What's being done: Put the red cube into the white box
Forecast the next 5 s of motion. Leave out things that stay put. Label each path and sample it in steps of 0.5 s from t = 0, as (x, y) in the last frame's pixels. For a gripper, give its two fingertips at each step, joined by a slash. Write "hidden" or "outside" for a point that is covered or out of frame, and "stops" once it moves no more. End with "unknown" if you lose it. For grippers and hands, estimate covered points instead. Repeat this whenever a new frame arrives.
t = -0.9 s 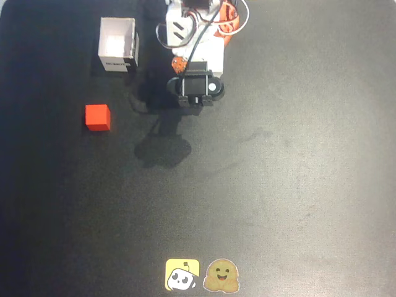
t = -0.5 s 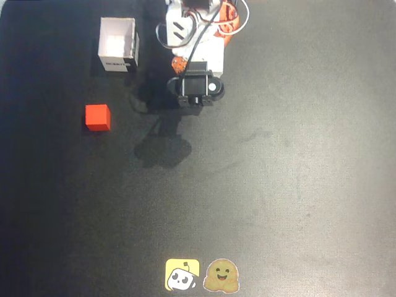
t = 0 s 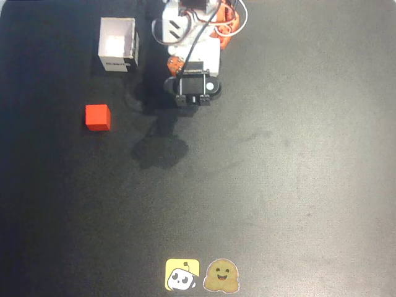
red cube: (98, 118) (98, 118) hidden hidden hidden hidden (98, 118) (98, 118) (101, 113) (100, 90) (108, 49)
gripper: (195, 102)/(194, 102) (157, 105)/(156, 105) (109, 130)/(106, 129) (97, 140)/(89, 139) (92, 144)/(82, 142) (99, 148)/(87, 146) (108, 119)/(86, 116) (115, 124)/(89, 120) (114, 126)/(102, 124) (105, 98)/(95, 91) (103, 43)/(98, 31)

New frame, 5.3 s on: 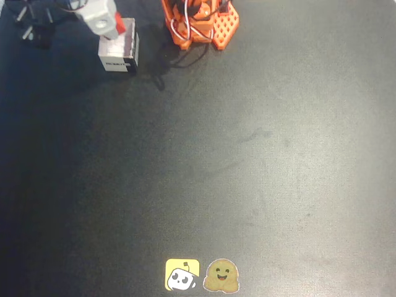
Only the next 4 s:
red cube: (113, 24) (114, 31) (115, 38) stops
gripper: (116, 35)/(112, 24) (117, 34)/(106, 11) (92, 71)/(91, 71) (188, 134)/(188, 134) (196, 117)/(195, 117) (197, 102)/(197, 102) stops

